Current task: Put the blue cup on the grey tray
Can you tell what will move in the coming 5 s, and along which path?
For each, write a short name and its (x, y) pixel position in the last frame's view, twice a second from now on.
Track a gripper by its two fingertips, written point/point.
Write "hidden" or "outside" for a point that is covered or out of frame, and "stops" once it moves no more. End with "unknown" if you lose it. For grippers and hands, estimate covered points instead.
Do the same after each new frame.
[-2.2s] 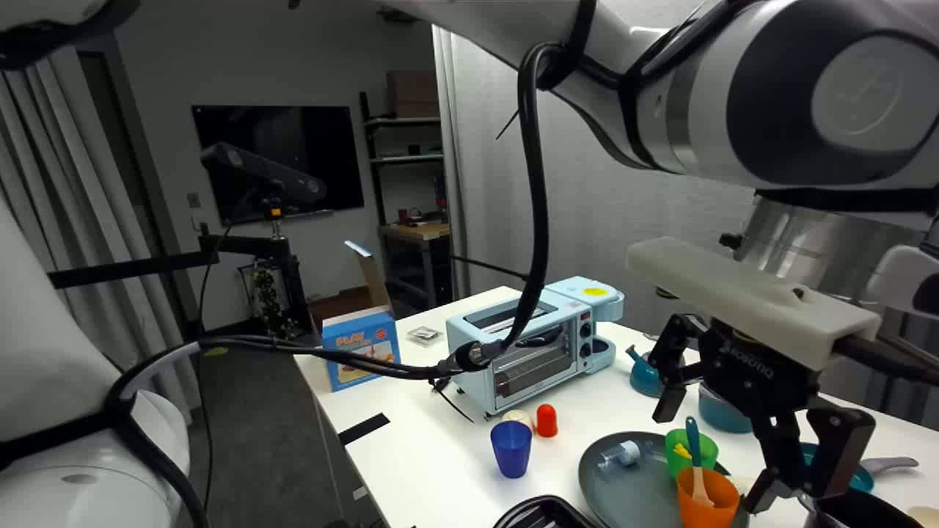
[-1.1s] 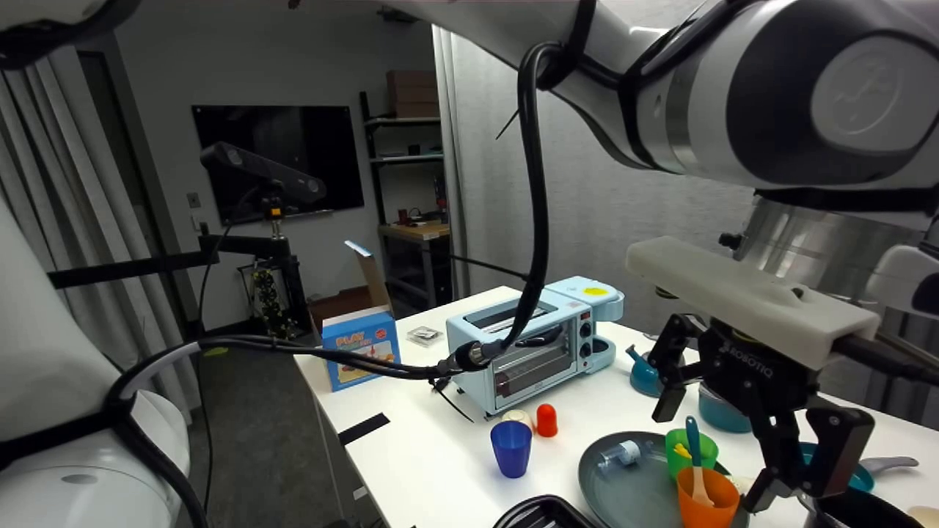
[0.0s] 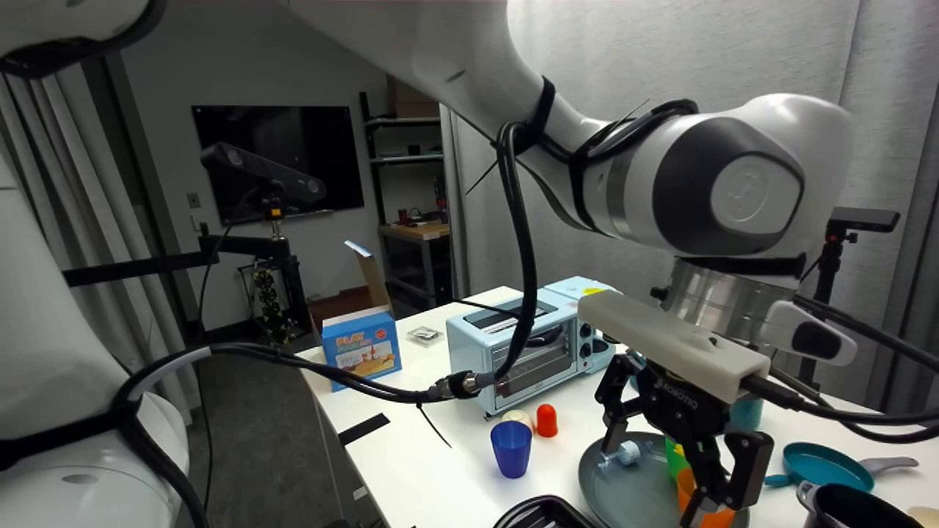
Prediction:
gripper: (686, 522)/(612, 454) outside/(572, 488) outside/(542, 496) (589, 499)/(521, 478) (567, 466)/(504, 456) (560, 460)/(497, 452) (562, 460)/(500, 451) (553, 450)/(495, 444) (531, 440)/(478, 434) (537, 422)/(489, 417) (551, 425)/(504, 419)

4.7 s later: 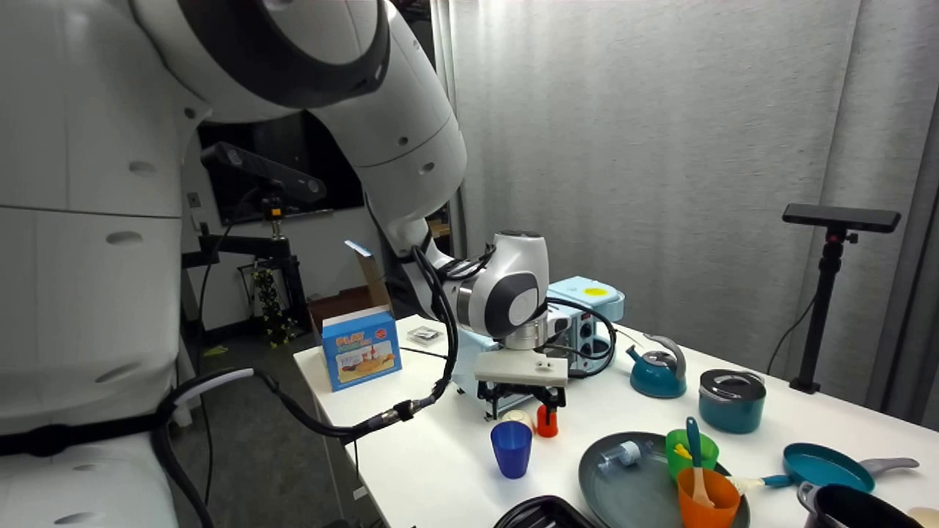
blue cup: (512, 447) (512, 447) (512, 447) (512, 448) (512, 453) (515, 449) (524, 423) (539, 399) (576, 384) (605, 383) (617, 408)
gripper: (545, 421)/(498, 415) (554, 430)/(508, 424) (562, 441)/(514, 433) (558, 459)/(511, 448) (544, 468)/(521, 463) (532, 460)/(529, 460) (536, 436)/(534, 436) (556, 402)/(554, 401) (592, 380)/(590, 379) (640, 390)/(637, 389) (658, 415)/(655, 414)

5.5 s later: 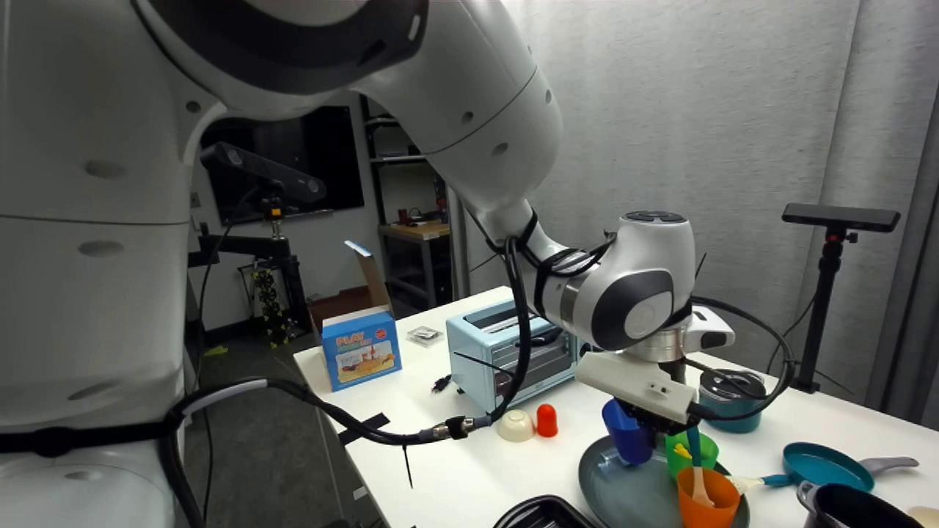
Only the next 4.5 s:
blue cup: (628, 433) (615, 451) (614, 455) (618, 461) (620, 466) stops
gripper: (654, 444)/(650, 442) (637, 467)/(634, 466) (636, 471)/(633, 469) (640, 475)/(638, 474) (641, 482)/(638, 480) (644, 484)/(640, 481) (663, 489)/(627, 468) (666, 479)/(613, 450) (646, 455)/(596, 429) (623, 436)/(574, 414)

